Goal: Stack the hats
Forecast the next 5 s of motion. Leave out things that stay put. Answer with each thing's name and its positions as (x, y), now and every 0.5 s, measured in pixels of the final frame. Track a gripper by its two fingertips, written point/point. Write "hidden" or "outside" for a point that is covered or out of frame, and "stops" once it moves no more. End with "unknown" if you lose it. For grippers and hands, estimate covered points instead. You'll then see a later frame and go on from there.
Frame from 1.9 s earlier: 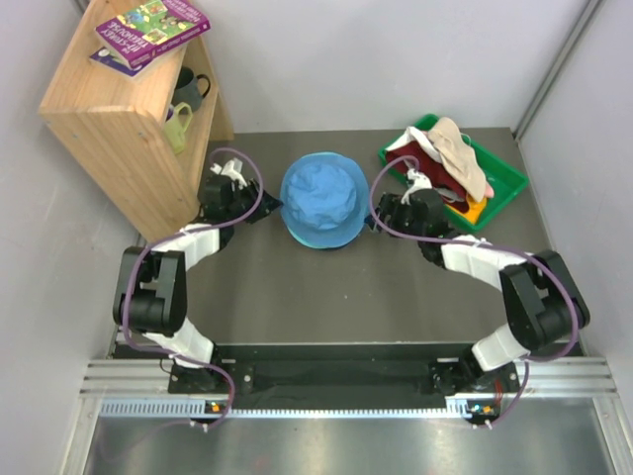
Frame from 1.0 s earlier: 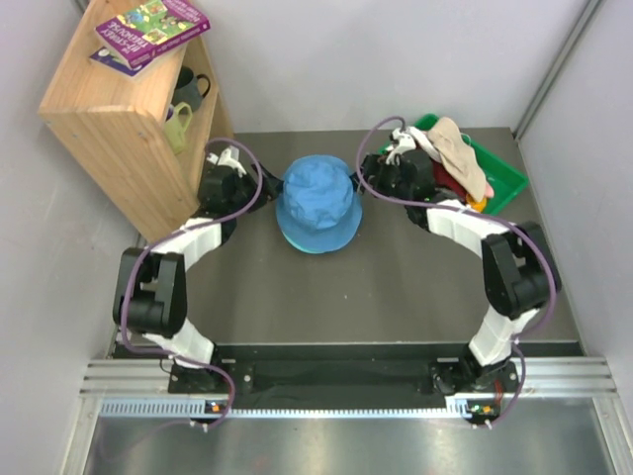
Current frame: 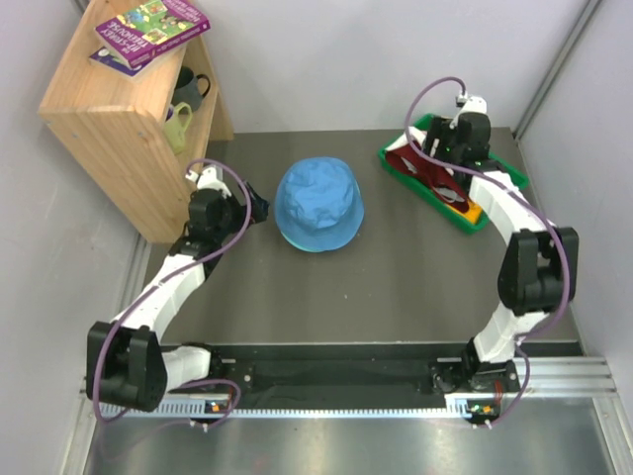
beige bucket hat: (458, 158) (458, 160) (464, 158) (458, 112) (346, 155) (315, 162) (307, 163) (313, 169) (335, 167) (312, 179) (309, 191)
robot's left gripper: (241, 213)/(268, 203) (237, 221)/(265, 212) (233, 223)/(261, 214) (228, 218)/(257, 210) (256, 203)/(275, 201) (282, 201)/(290, 208) (300, 205)/(304, 212) (296, 199)/(296, 199) (313, 192)/(313, 192) (279, 196)/(279, 196) (280, 217)/(280, 217)
robot's right gripper: (425, 144)/(450, 148) (434, 140)/(454, 142) (445, 148)/(445, 148) (472, 86)/(472, 86) (358, 135)/(358, 135) (326, 142)/(326, 142) (324, 142)/(324, 142) (344, 148)/(344, 148) (366, 149)/(366, 149) (327, 165)/(357, 159) (360, 182)/(380, 182)

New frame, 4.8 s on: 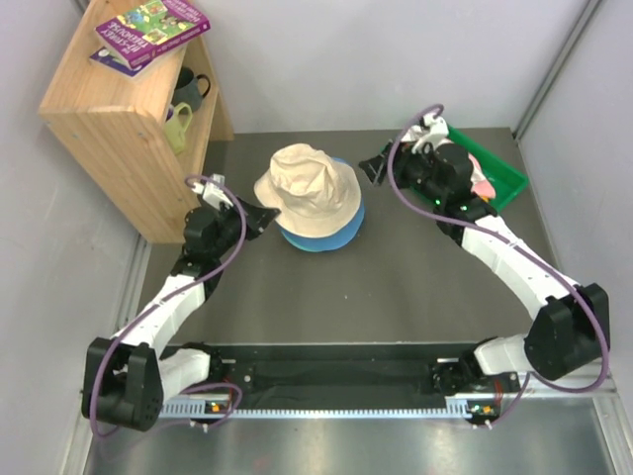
beige bucket hat: (309, 190) (310, 195) (311, 197) (315, 197) (318, 198) (320, 199) (321, 199) stops
robot's left gripper: (278, 210)/(278, 210) (281, 218)/(281, 218) (283, 219)/(283, 219) (283, 220)/(284, 220) (275, 216)/(286, 212) (275, 205)/(283, 200) (279, 200)/(279, 200) (280, 204)/(280, 204) (284, 190)/(284, 190) (289, 188)/(289, 188) (292, 186)/(292, 186)
robot's right gripper: (359, 164)/(383, 162) (353, 193)/(367, 195) (349, 191)/(354, 192) (356, 193)/(356, 193) (361, 198)/(361, 198) (362, 199)/(362, 199) (364, 201)/(364, 201) (364, 202)/(364, 202) (356, 217)/(357, 217) (370, 190)/(382, 188) (355, 170)/(364, 167)

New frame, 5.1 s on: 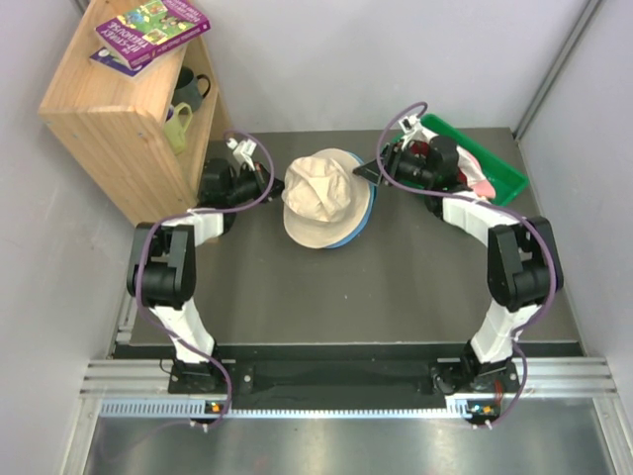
robot's left gripper: (293, 186)/(293, 186) (296, 185)/(296, 185) (295, 185)/(295, 185) (288, 184)/(291, 184) (246, 197)/(267, 189) (276, 213)/(287, 207) (286, 209)/(289, 207) (288, 210)/(288, 210) (286, 214)/(286, 214) (243, 219)/(267, 208) (229, 230)/(256, 219)
robot's right gripper: (354, 170)/(362, 168) (351, 170)/(358, 168) (358, 171)/(358, 171) (362, 179)/(362, 179) (367, 186)/(367, 186) (366, 188)/(366, 188) (366, 189)/(366, 189) (367, 190)/(367, 190) (369, 192)/(369, 192) (402, 182)/(425, 181) (431, 163)/(458, 167)

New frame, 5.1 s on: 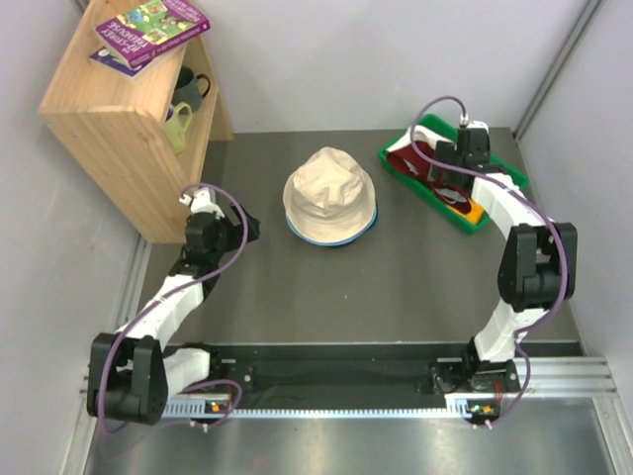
dark red bucket hat: (429, 174) (429, 174) (441, 157) (384, 132) (345, 142) (343, 151) (340, 158) (336, 165) (332, 173) (328, 181) (324, 189)
robot's left gripper: (230, 232)/(257, 221) (231, 235)/(258, 225) (229, 229)/(256, 220) (281, 210)/(304, 208) (310, 204)/(325, 199) (320, 193)/(332, 186) (326, 173)/(333, 168) (321, 167)/(321, 167) (290, 181)/(290, 181) (281, 201)/(281, 201) (282, 203)/(282, 203)
robot's right gripper: (435, 175)/(462, 179) (446, 192)/(456, 194) (470, 163)/(470, 163) (406, 140)/(406, 140) (362, 163)/(362, 163) (354, 178)/(354, 178) (354, 183)/(354, 183) (353, 188)/(353, 188) (334, 196)/(369, 186) (371, 164)/(401, 159) (364, 183)/(383, 179)

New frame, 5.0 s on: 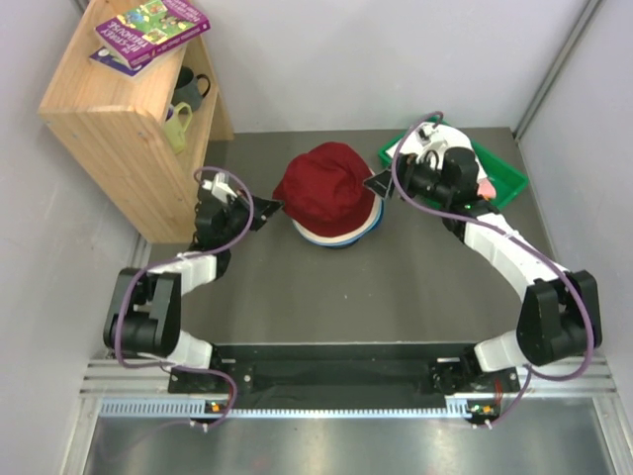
dark red bucket hat: (324, 189) (325, 187) (325, 187) (326, 186) (327, 182) (330, 184) (338, 188) stops
robot's left gripper: (283, 202)/(283, 202) (285, 193)/(285, 193) (285, 194)/(285, 194) (284, 195)/(284, 195) (285, 187)/(285, 187) (287, 192)/(287, 192) (272, 194)/(288, 184) (267, 207)/(284, 200) (293, 212)/(305, 206) (296, 210)/(304, 206) (299, 208)/(305, 205)
robot's right gripper: (365, 181)/(383, 178) (362, 179)/(375, 174) (359, 174)/(367, 169) (363, 169)/(363, 169) (368, 167)/(368, 167) (371, 175)/(371, 175) (374, 207)/(379, 208) (392, 191)/(409, 191) (377, 167)/(388, 166) (372, 169)/(377, 168) (377, 175)/(377, 175)

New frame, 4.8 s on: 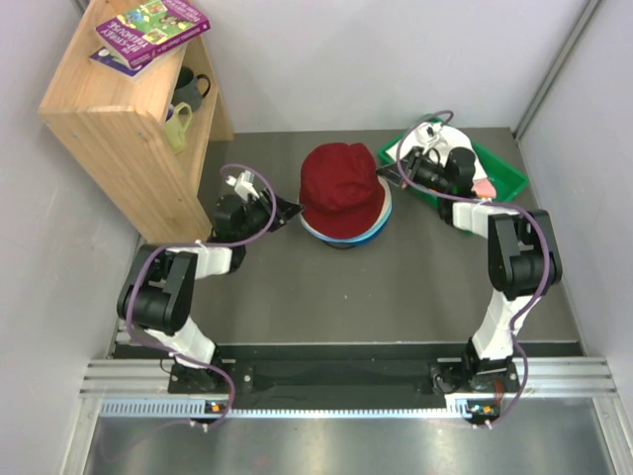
white bucket hat: (436, 154) (436, 154) (436, 154) (436, 154) (436, 154) (436, 154) (434, 142) (429, 114) (383, 149) (358, 170) (361, 155)
robot's left gripper: (298, 210)/(304, 206) (298, 206)/(304, 202) (300, 200)/(307, 196) (270, 202)/(290, 194) (237, 232)/(264, 222) (241, 235)/(267, 226) (240, 234)/(266, 225) (260, 219)/(287, 216) (308, 208)/(326, 211) (324, 196)/(338, 198) (336, 169)/(336, 169)
robot's right gripper: (375, 171)/(375, 171) (382, 175)/(382, 175) (389, 180)/(389, 180) (388, 184)/(406, 182) (440, 162)/(468, 168) (441, 133)/(467, 136) (458, 139)/(458, 139) (480, 84)/(480, 84) (396, 138)/(396, 138) (379, 144)/(379, 144) (388, 139)/(388, 139)

